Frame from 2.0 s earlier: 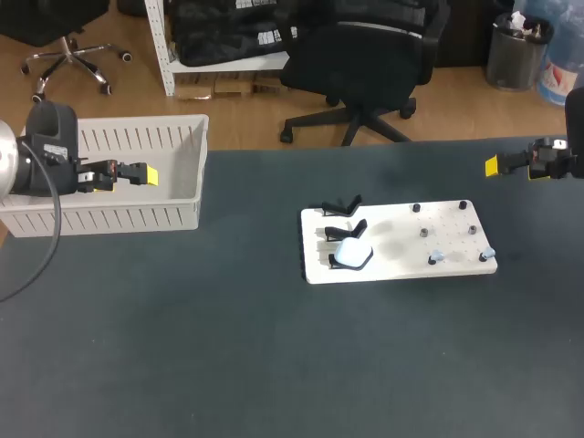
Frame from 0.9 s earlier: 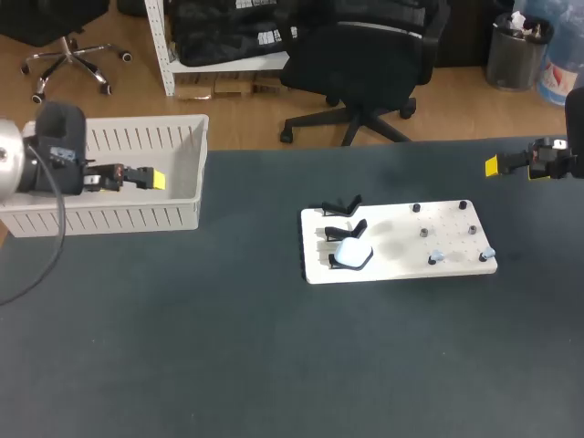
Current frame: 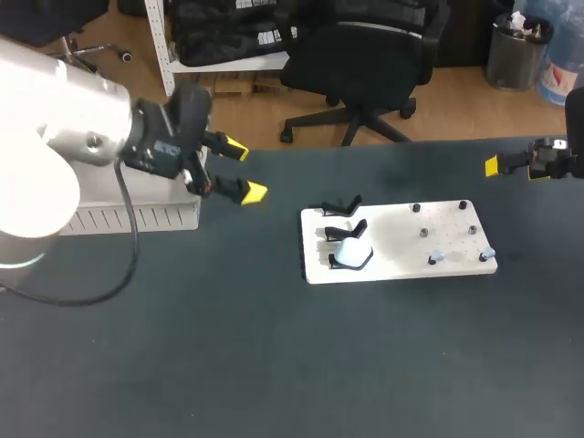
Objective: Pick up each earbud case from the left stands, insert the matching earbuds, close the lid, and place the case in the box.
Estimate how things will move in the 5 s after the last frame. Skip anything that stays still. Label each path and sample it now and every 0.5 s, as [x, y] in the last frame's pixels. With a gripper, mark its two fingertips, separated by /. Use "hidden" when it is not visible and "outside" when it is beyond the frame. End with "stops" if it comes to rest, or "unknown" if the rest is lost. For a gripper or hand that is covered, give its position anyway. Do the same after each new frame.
robot's left gripper: [243, 154]/[260, 191] [275, 190]/[274, 234] [304, 221]/[303, 257] [317, 234]/[319, 263] [332, 242]/[334, 267] [339, 245]/[340, 264] [344, 245]/[346, 262] [348, 247]/[350, 261] stops

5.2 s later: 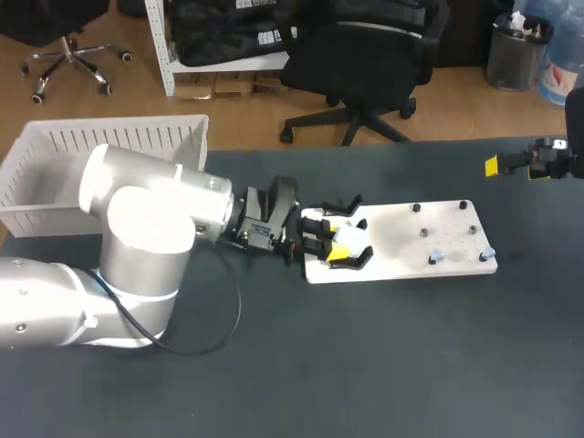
light blue earbud case: [350, 241] [347, 223] [343, 206] [352, 203] [364, 205] [367, 208] stops
robot's left gripper: [347, 240]/[348, 250] [346, 200]/[347, 210] [341, 202]/[342, 213] [348, 202]/[349, 213] [367, 202]/[368, 213] [367, 206]/[368, 217] stops
robot's right gripper: [490, 171]/[530, 174] [490, 171]/[530, 174] [490, 171]/[530, 174] [490, 171]/[530, 174] [480, 174]/[519, 173] [444, 199]/[480, 193] [419, 228]/[454, 217] [392, 232]/[428, 220] [377, 229]/[414, 220] [371, 224]/[408, 217] [371, 222]/[408, 215]

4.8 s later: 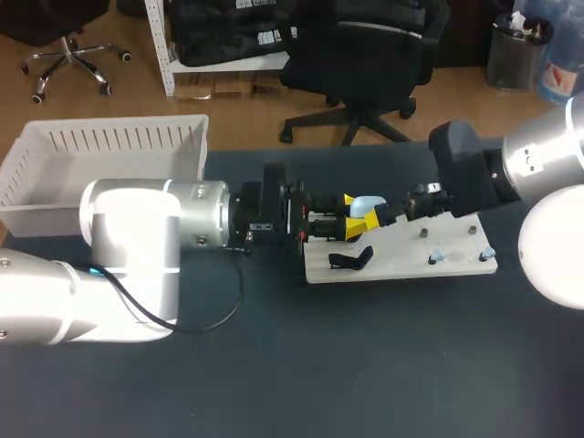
robot's right gripper: [371, 223]/[408, 216] [372, 221]/[409, 216] [374, 212]/[412, 207] [393, 194]/[431, 181] [457, 213]/[503, 199] [479, 241]/[526, 221] [481, 258]/[514, 240] [481, 259]/[508, 243] [485, 261]/[507, 249] [487, 262]/[504, 251] [490, 262]/[506, 253]

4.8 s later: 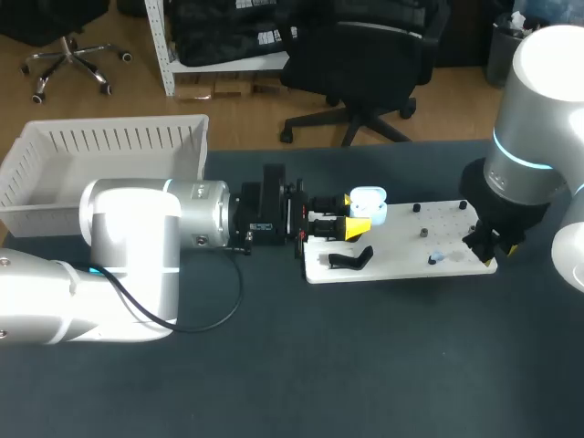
light blue earbud: hidden hidden hidden hidden hidden [419, 186] [414, 185] [401, 190] [394, 191] [391, 192] [384, 192]
robot's right gripper: [488, 261]/[505, 252] [489, 260]/[504, 253] [490, 259]/[502, 252] [487, 252]/[495, 248] [481, 217]/[489, 213] [425, 187]/[435, 183] [408, 188]/[418, 184] [402, 199]/[413, 198] [392, 198]/[403, 200] [391, 197]/[401, 200] [388, 197]/[395, 202]

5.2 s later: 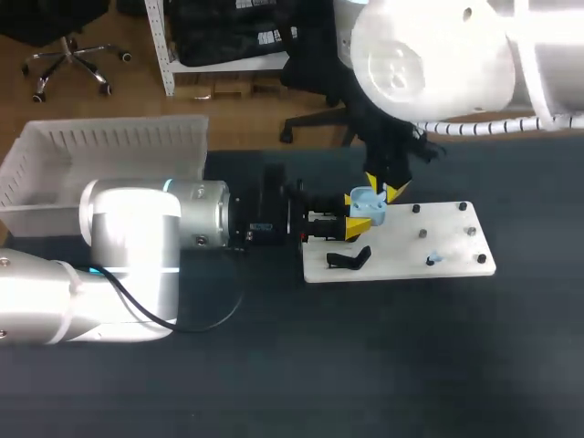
light blue earbud: [381, 193] [373, 201] [371, 202] [369, 203] [367, 203] [368, 206] [368, 206] [367, 208] [366, 209] stops
robot's right gripper: [386, 195]/[394, 200] [378, 200]/[385, 205] [373, 201]/[379, 206] [373, 202]/[379, 206] [373, 202]/[379, 207] [373, 204]/[379, 208] [373, 203]/[379, 208] [373, 205]/[379, 209] [372, 209]/[378, 214] [366, 195]/[380, 207] [419, 192]/[455, 210]

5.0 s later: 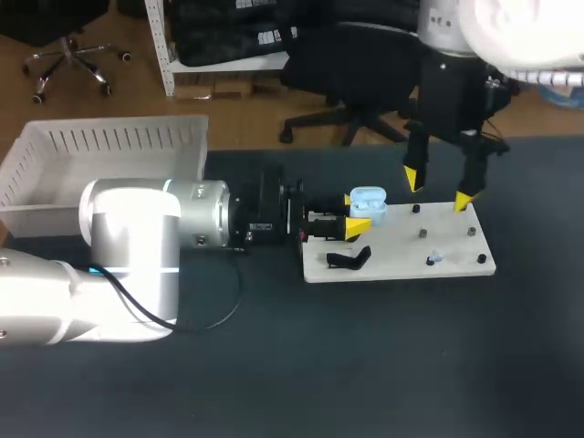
light blue earbud case: [368, 206] [368, 206] [368, 206] [365, 210] [356, 217] [349, 220] stops
light blue earbud: [362, 206] [362, 206] [362, 206] [359, 209] [349, 216] [342, 219] stops
robot's left gripper: [368, 209]/[369, 221] [368, 209]/[369, 221] [368, 209]/[369, 221] [368, 211]/[369, 222] [353, 220]/[353, 232] stops
robot's right gripper: [422, 192]/[459, 211] [445, 224]/[477, 236] [436, 247]/[463, 259] [434, 252]/[465, 265] [434, 253]/[460, 263] [427, 260]/[453, 268] [427, 257]/[450, 264] [429, 255]/[447, 261] [429, 257]/[446, 263] [433, 261]/[446, 265] [434, 256]/[444, 260]

